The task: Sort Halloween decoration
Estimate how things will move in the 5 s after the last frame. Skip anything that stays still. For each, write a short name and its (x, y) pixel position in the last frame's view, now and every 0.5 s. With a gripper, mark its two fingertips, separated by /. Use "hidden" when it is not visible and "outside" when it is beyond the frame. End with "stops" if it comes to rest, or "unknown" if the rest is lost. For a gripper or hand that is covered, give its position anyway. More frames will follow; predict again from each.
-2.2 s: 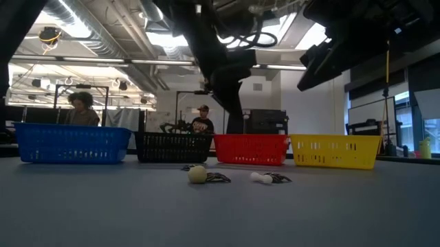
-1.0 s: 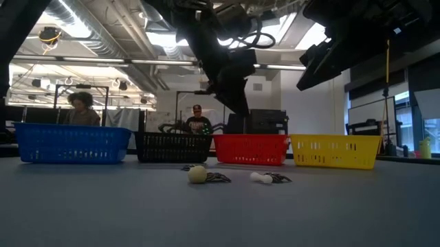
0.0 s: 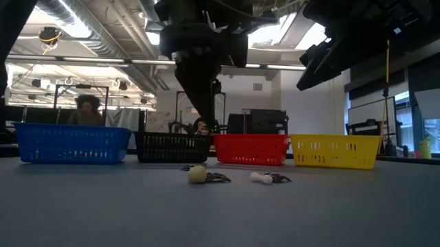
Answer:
cream toy skull: (197, 174) (197, 174) (197, 174) (197, 174) (198, 174) (201, 172) (199, 173) (211, 162) (224, 136) (204, 139) (173, 166)
robot's left gripper: (212, 124)/(210, 121) (212, 119)/(205, 110) (227, 106)/(209, 97) (218, 152)/(196, 153) (210, 172)/(190, 178) (210, 172)/(199, 176) (205, 173)/(199, 175) (208, 171)/(205, 172) (241, 127)/(239, 126) (213, 115)/(211, 114) (194, 97)/(192, 97)

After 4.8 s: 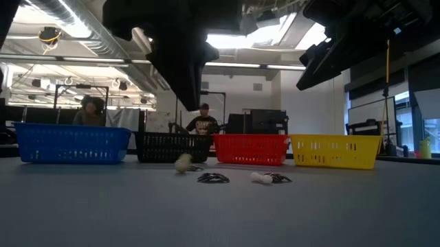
cream toy skull: (183, 163) (159, 170) (160, 170) (160, 170) (160, 170) (160, 170) (164, 171) (164, 171) (170, 156) (132, 132) (94, 108)
robot's left gripper: (196, 109)/(194, 109) (191, 94)/(190, 93) (178, 97)/(178, 91) (169, 124)/(166, 121) (166, 165)/(162, 171) (154, 180)/(149, 187) (151, 184)/(150, 185) (155, 177)/(154, 178) (166, 160)/(166, 160) (145, 115)/(144, 115) (96, 103)/(95, 103)

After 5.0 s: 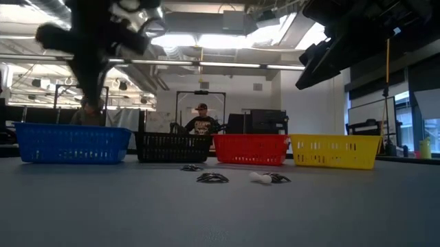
black toy spider: (276, 178) (276, 178) (276, 178) (276, 178) (276, 178) (276, 178) (276, 178) (278, 178) (282, 178) (290, 178) (299, 177)
robot's left gripper: (96, 103)/(95, 103) (65, 128)/(62, 131) (90, 115)/(88, 120) (128, 101)/(128, 104) (148, 94)/(150, 94) (150, 93)/(152, 93) (154, 91)/(156, 91) stops
robot's right gripper: (313, 76)/(298, 86) (302, 61)/(288, 74) (281, 25)/(269, 43) (277, 26)/(265, 47) (270, 85)/(269, 99) (286, 125)/(288, 137) (272, 146)/(277, 152) (264, 167)/(268, 166) (272, 177)/(276, 173) (276, 180)/(279, 175) (287, 178)/(288, 172)

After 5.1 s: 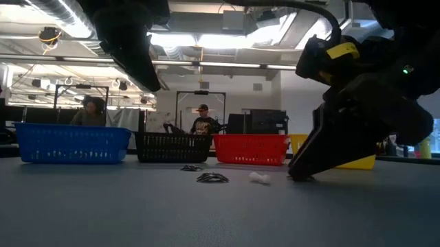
black toy spider: (301, 177) (305, 178) (308, 179) (309, 179) (302, 169) (290, 164) (287, 183) stops
robot's right gripper: (291, 175)/(291, 169) (302, 168)/(297, 164) (308, 188)/(302, 180) (308, 188)/(305, 184) (305, 177)/(302, 174) (273, 132)/(270, 131) (267, 129)/(262, 130) (279, 143)/(271, 141) (269, 146)/(262, 145) (288, 151)/(264, 150) (295, 179)/(267, 173)

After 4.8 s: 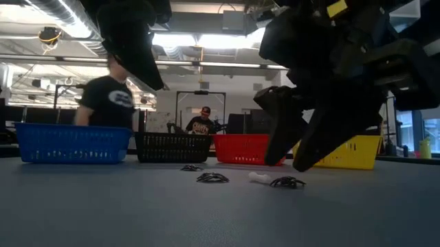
robot's right gripper: (295, 165)/(267, 162) (299, 193)/(270, 186) (299, 195)/(270, 187) (300, 196)/(270, 188) (300, 196)/(271, 188) (299, 190)/(270, 183) (301, 190)/(272, 183) (294, 187)/(279, 184) (292, 185)/(278, 182) (289, 164)/(275, 163) (294, 165)/(273, 164)

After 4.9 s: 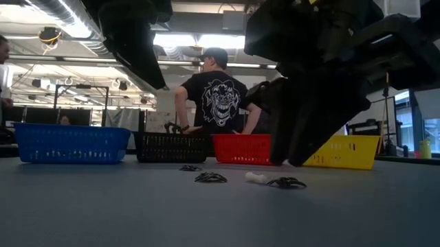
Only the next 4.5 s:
robot's right gripper: (291, 164)/(275, 164) (293, 177)/(265, 174) (295, 197)/(275, 192) (290, 197)/(281, 195) (283, 168)/(275, 168) (278, 148)/(272, 148) (303, 176)/(276, 174) (299, 197)/(280, 193) (293, 195)/(286, 193) (291, 189)/(283, 188)

